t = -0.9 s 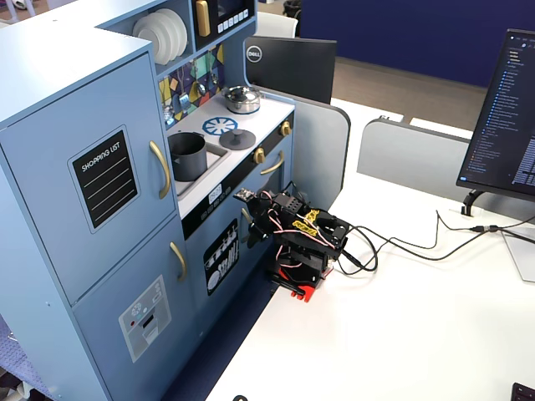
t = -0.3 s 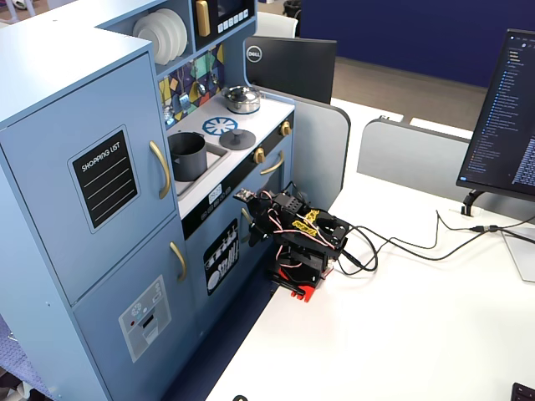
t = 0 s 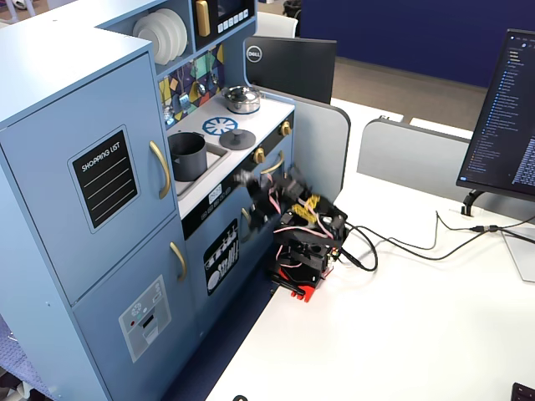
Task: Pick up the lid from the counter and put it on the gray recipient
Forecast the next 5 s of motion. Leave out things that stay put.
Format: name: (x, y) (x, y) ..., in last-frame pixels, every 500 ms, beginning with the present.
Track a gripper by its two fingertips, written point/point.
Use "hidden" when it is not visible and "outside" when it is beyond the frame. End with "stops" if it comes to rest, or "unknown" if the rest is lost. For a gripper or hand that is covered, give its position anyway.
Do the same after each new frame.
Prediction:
gray round lid: (237, 139) (237, 139) (237, 139) (238, 140) (238, 140) (237, 140) (237, 140) (237, 139) (222, 115) (196, 127) (191, 139)
black robot gripper: (250, 231)/(252, 231) (233, 181)/(235, 180) (237, 129)/(246, 125) (230, 137)/(244, 130) (224, 143)/(243, 133) (225, 140)/(240, 132) (231, 136)/(239, 131) (232, 135)/(238, 131) (217, 112)/(223, 108) (191, 123)/(197, 119) (185, 135)/(190, 131)

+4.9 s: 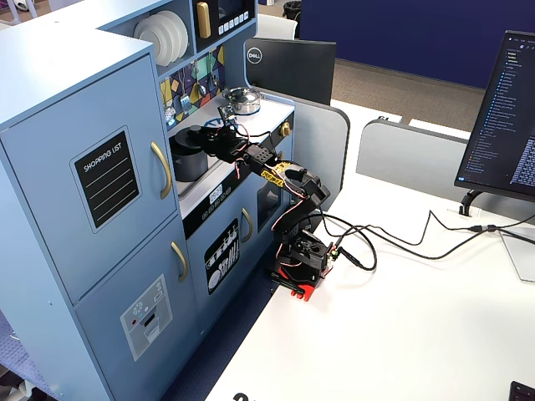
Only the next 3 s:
black robot gripper: (186, 134)/(191, 129) (179, 141)/(185, 136) (175, 147)/(187, 137) (178, 152)/(194, 140) (221, 201)/(232, 189) (242, 237)/(246, 233) (248, 247)/(249, 246)

